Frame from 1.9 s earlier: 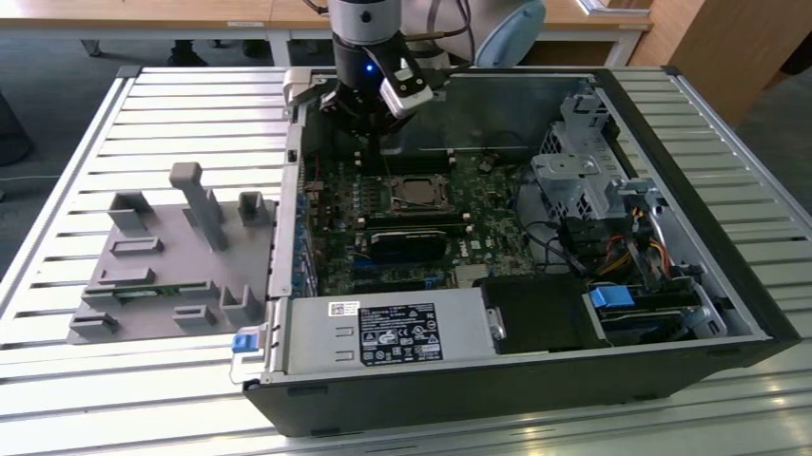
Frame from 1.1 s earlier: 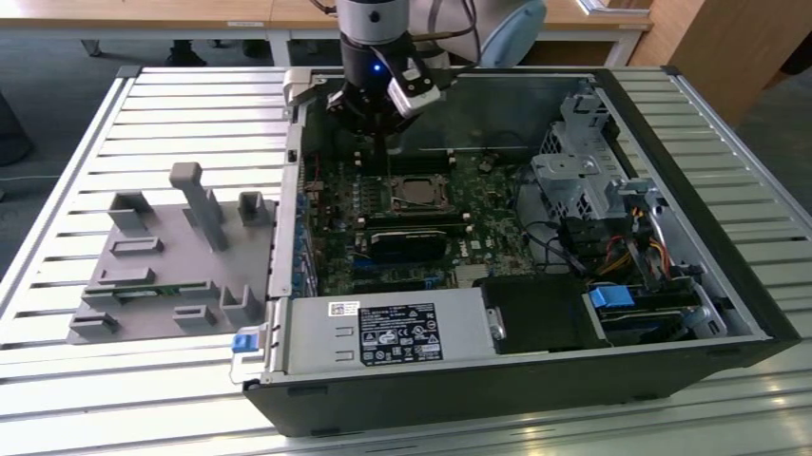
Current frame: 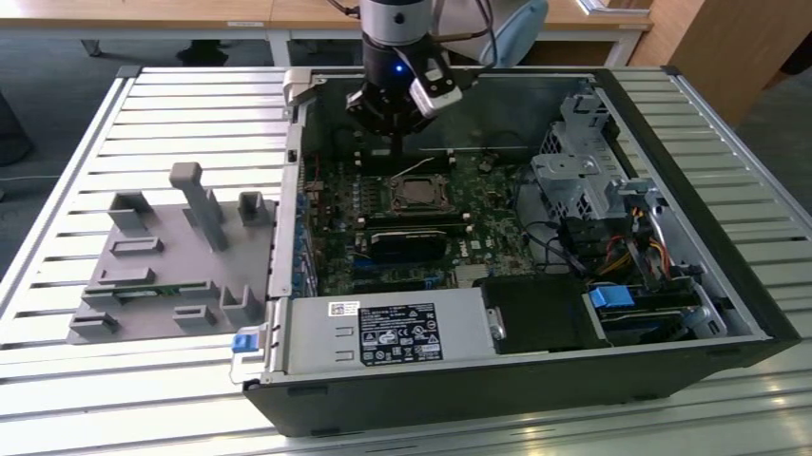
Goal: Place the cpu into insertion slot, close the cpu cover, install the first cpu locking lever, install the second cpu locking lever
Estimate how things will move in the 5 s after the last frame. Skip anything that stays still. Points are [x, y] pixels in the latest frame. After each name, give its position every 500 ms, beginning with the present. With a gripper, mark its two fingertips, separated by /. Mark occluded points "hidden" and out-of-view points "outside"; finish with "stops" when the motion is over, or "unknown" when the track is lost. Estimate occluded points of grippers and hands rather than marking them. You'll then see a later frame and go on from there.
gripper: [401, 173]/[399, 173] [403, 173]/[402, 173] [404, 173]/[402, 173] [407, 174]/[405, 174] [411, 175]/[409, 175] [414, 177]/[412, 178] [415, 178]/[414, 179] [416, 179]/[415, 179] stops

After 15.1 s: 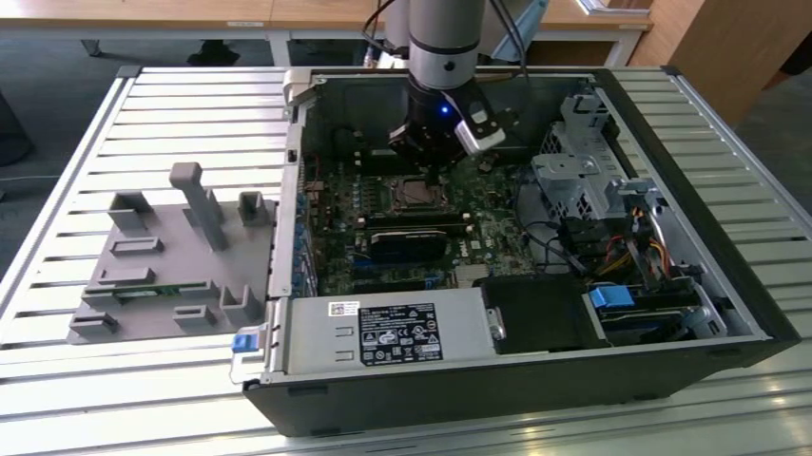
gripper: [438, 199]/[437, 200] [439, 196]/[438, 196] [440, 187]/[438, 187] [441, 187]/[439, 187] [442, 193]/[441, 193] [444, 200]/[443, 201] [444, 201]/[442, 201] [446, 209]/[444, 209] [446, 215]/[445, 215] [441, 219]/[440, 219] [437, 221]/[435, 221]

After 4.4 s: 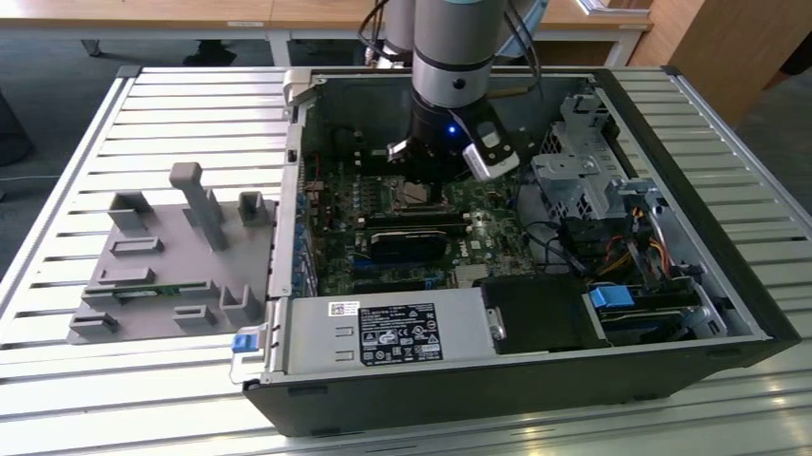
gripper: [443, 218]/[441, 218] [437, 221]/[435, 221] [433, 222]/[431, 222] [423, 224]/[422, 224] [421, 227]/[420, 227] [419, 229]/[418, 230] [414, 231]/[413, 231] [410, 233]/[408, 233] [408, 235]/[406, 235] stops

